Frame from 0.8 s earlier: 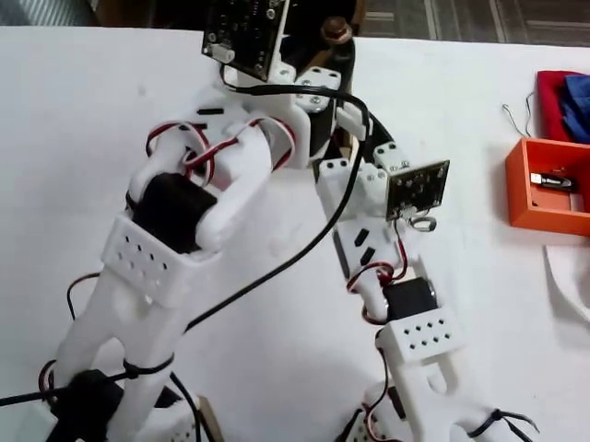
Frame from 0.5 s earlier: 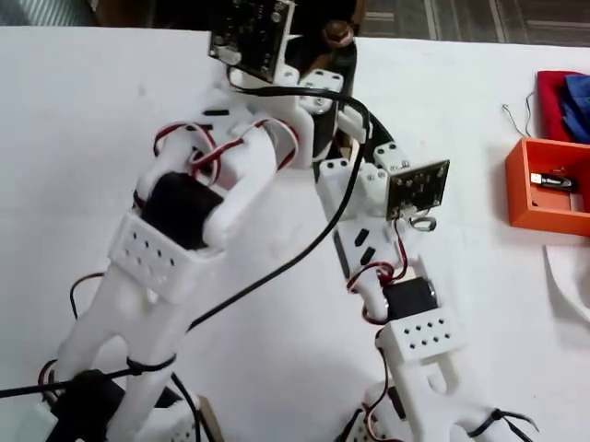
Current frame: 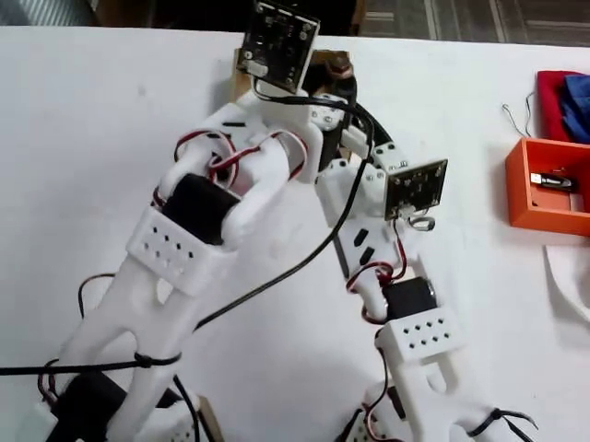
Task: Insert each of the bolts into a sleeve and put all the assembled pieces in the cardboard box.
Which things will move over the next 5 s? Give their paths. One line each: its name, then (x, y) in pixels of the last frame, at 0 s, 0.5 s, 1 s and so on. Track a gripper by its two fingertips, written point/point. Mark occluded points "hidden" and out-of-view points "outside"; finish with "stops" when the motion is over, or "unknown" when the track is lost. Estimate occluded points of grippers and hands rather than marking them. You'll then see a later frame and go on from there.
copper-coloured hex bolt: (339, 70) (339, 94) (342, 92) (329, 87) (291, 77) (274, 85) (273, 100) (272, 108) (271, 111) stops
dark cylindrical sleeve: hidden hidden hidden (342, 102) hidden hidden (273, 108) (272, 110) (272, 112) stops
left gripper: (325, 72)/(351, 80) (312, 92)/(347, 100) (180, 77)/(211, 82) (94, 110)/(119, 112) (89, 218)/(108, 215) (87, 261)/(104, 257) stops
right gripper: (328, 109)/(350, 105) (328, 109)/(350, 105) (329, 100)/(353, 98) (316, 93)/(340, 91) (281, 88)/(303, 85) (265, 96)/(286, 92) (264, 109)/(284, 106) (263, 116)/(283, 112) (263, 118)/(283, 114) stops

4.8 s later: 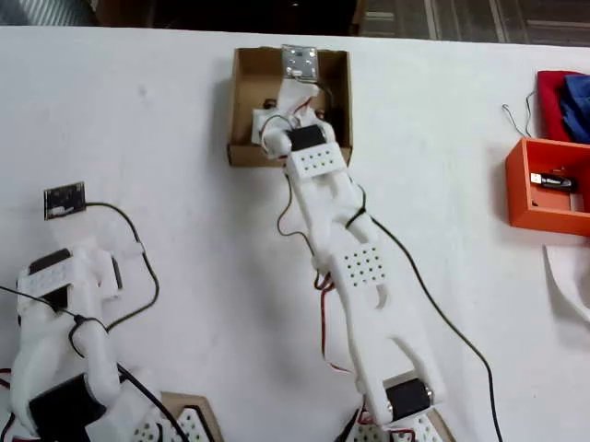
copper-coloured hex bolt: (272, 115) hidden hidden hidden (277, 126) stops
dark cylindrical sleeve: (272, 116) hidden hidden hidden (277, 127) stops
left gripper: (87, 261)/(104, 257) (87, 261)/(104, 257) (87, 261)/(104, 257) (84, 255)/(102, 251) (77, 241)/(96, 238) (67, 249)/(94, 248) (100, 279)/(126, 279) (150, 302)/(171, 302) (174, 311)/(195, 312) (169, 312)/(189, 313) (166, 311)/(186, 312)
right gripper: (263, 121)/(283, 117) (262, 122)/(285, 118) (262, 123)/(288, 118) (284, 101)/(313, 97) (340, 45)/(371, 42) (378, 128)/(411, 124) (369, 254)/(399, 249) (358, 301)/(383, 296) (365, 309)/(389, 308) (359, 311)/(383, 308) (351, 313)/(375, 308)

